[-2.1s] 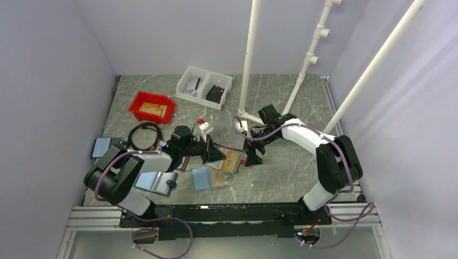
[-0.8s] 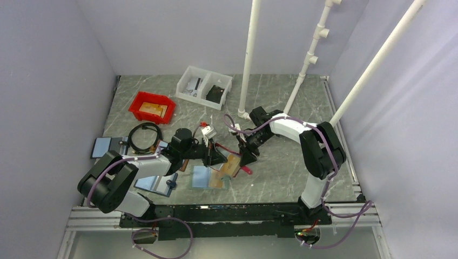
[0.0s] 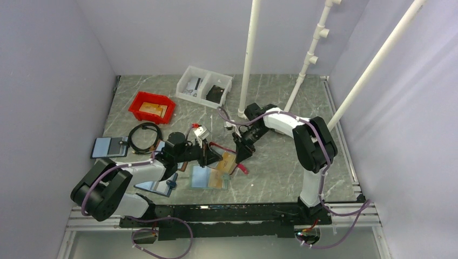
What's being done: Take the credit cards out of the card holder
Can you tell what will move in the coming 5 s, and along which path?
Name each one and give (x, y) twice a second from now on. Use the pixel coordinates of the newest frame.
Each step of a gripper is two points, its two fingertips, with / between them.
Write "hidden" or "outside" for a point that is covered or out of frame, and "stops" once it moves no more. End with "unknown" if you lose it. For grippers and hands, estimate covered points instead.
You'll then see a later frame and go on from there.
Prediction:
red card holder: (221, 159) (222, 160) (221, 160) (222, 161) (223, 161) (223, 161) (223, 162) (221, 161) (222, 162) (225, 161) (233, 158)
orange credit card: (227, 162) (227, 164) (227, 164) (228, 164) (229, 165) (229, 165) (228, 166) (225, 164) (220, 162) (218, 159) (219, 157)
robot's right gripper: (237, 162)/(236, 160) (237, 164)/(237, 162) (235, 164)/(235, 162) (238, 164)/(238, 163) (238, 165)/(238, 163) (238, 165)/(238, 163) (238, 165)/(238, 164) (236, 165)/(236, 163) (238, 166)/(237, 164) (241, 164)/(241, 163) (249, 160)/(251, 155)

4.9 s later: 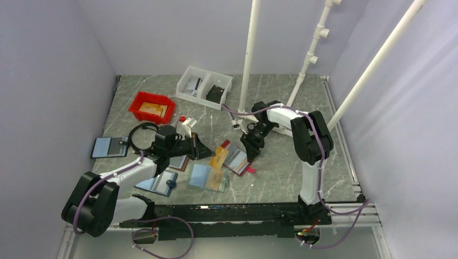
orange credit card: (219, 157) (220, 158) (225, 160) (227, 161) (228, 162) (229, 162) (201, 130) (172, 107) (159, 106) (155, 109) (152, 109)
robot's left gripper: (215, 154)/(215, 154) (216, 154)/(216, 154) (221, 156)/(221, 156) (223, 155)/(224, 156) (213, 157)/(220, 161) (224, 163)/(225, 164) (206, 139)/(206, 139) (167, 109)/(167, 109) (152, 97)/(152, 97) (151, 107)/(153, 102) (146, 101)/(152, 90)
robot's right gripper: (248, 161)/(250, 157) (246, 152)/(248, 143) (236, 159)/(235, 151) (232, 160)/(232, 160) (234, 161)/(234, 161) (234, 161)/(234, 161) (247, 163)/(245, 146) (256, 157)/(258, 138) stops

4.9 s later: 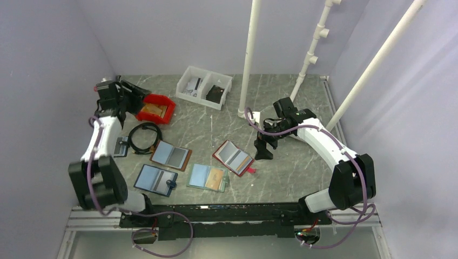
robot's left gripper: (145, 104)/(150, 92) (175, 125)/(177, 115) (190, 125)/(200, 128) (191, 132)/(199, 129) (202, 143)/(214, 147) (197, 146)/(211, 150) (201, 149)/(215, 154) (203, 149)/(217, 154) (204, 154)/(219, 158) stops
robot's right gripper: (255, 158)/(257, 141) (254, 149)/(257, 130) (252, 146)/(257, 128) (253, 147)/(258, 129) (253, 147)/(258, 130) (252, 148)/(257, 131) stops

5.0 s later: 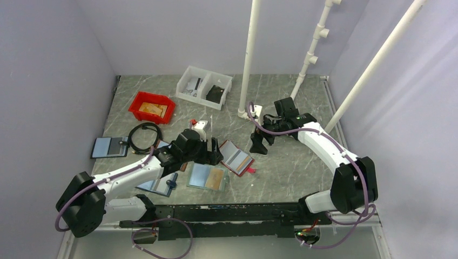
robot's left gripper: (206, 154)/(222, 157) (213, 152)/(226, 154) (226, 157)/(238, 161) (229, 156)/(242, 162) (228, 156)/(242, 163) (229, 156)/(242, 163) (231, 156)/(241, 161) (224, 157)/(232, 159) (228, 159)/(230, 159) stops
robot's right gripper: (250, 151)/(255, 134) (249, 153)/(255, 138) (249, 152)/(255, 141) (250, 149)/(258, 139) (251, 148)/(258, 138) (251, 148)/(258, 138) (251, 148)/(258, 138) (251, 148)/(258, 138) (246, 154)/(251, 148) (243, 156)/(247, 153) (239, 156)/(242, 153)

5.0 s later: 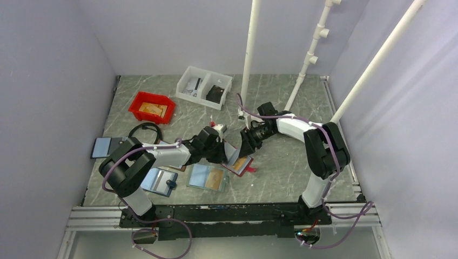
red card holder: (234, 158) (233, 159) (230, 158) (226, 157) stops
robot's left gripper: (226, 160)/(227, 160) (224, 160)/(229, 160) (223, 158)/(230, 157) (221, 157)/(230, 157) (218, 155)/(227, 155) (217, 155)/(225, 155) (217, 153)/(224, 153) (215, 153)/(223, 152) (214, 155)/(219, 153) (214, 152)/(217, 151) (215, 148)/(215, 148)
robot's right gripper: (239, 157)/(242, 154) (236, 154)/(238, 152) (233, 153)/(235, 152) (229, 150)/(230, 149) (225, 152)/(227, 151) (226, 153)/(228, 151) (233, 147)/(236, 141) (243, 140)/(247, 131) (242, 140)/(246, 131) (239, 143)/(242, 134) (237, 146)/(239, 138)

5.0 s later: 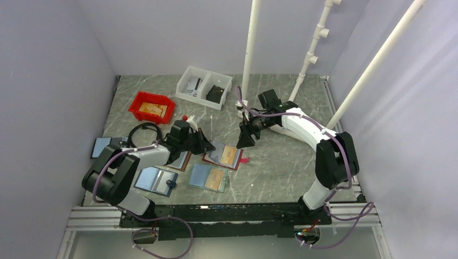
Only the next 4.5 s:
red card holder: (223, 155) (222, 149) (223, 147) (223, 146) (224, 145) (225, 145) (225, 144) (226, 141) (228, 137) (230, 137)
robot's left gripper: (215, 148)/(215, 148) (216, 144)/(216, 144) (217, 143)/(217, 143) (219, 143)/(219, 143) (221, 143)/(221, 143) (221, 142)/(221, 142) (221, 142)/(221, 142) (222, 139)/(222, 139) (224, 136)/(224, 136) (226, 136)/(226, 136)

